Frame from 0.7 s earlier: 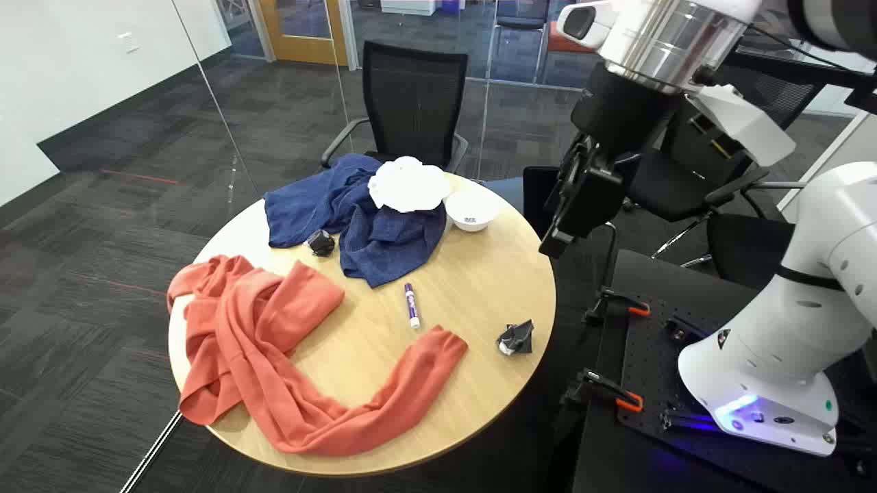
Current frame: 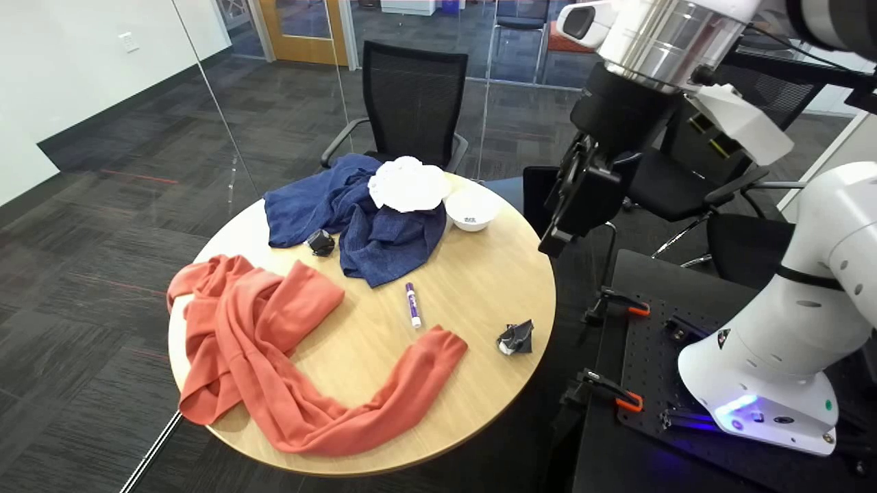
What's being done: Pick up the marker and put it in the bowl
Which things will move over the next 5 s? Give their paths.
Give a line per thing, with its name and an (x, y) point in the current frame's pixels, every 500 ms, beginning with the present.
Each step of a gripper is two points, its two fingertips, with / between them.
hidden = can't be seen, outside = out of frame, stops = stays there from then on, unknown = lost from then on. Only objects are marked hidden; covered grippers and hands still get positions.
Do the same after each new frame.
gripper: (548, 210)/(545, 250) (525, 188)/(503, 217) (475, 208)/(438, 228) (448, 229)/(405, 243) (435, 246)/(393, 260) (433, 247)/(391, 261) (437, 260)/(397, 271) (432, 273)/(393, 283) (429, 283)/(392, 293) (428, 287)/(392, 296) (426, 291)/(398, 298)

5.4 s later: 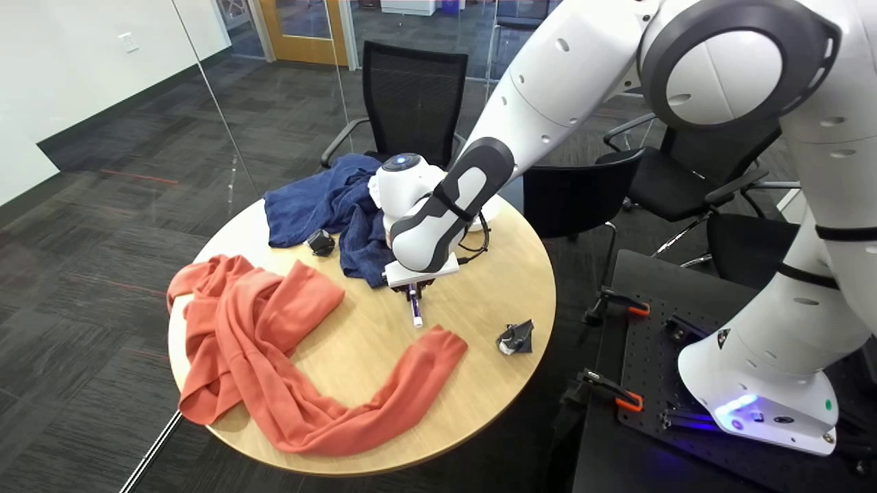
purple and white marker: (415, 305) (415, 303) (416, 264) (436, 232) (447, 221) (451, 216) (458, 203) (465, 190) (473, 198) (481, 205) (476, 205)
gripper: (419, 294)/(408, 297) (417, 293)/(409, 295) (416, 257)/(409, 258) (443, 217)/(435, 217) (451, 211)/(444, 211) (454, 203)/(446, 203) (465, 181)/(458, 180) (472, 178)/(466, 177) (477, 186)/(469, 185) (483, 186)/(459, 180) (483, 177)/(452, 169)

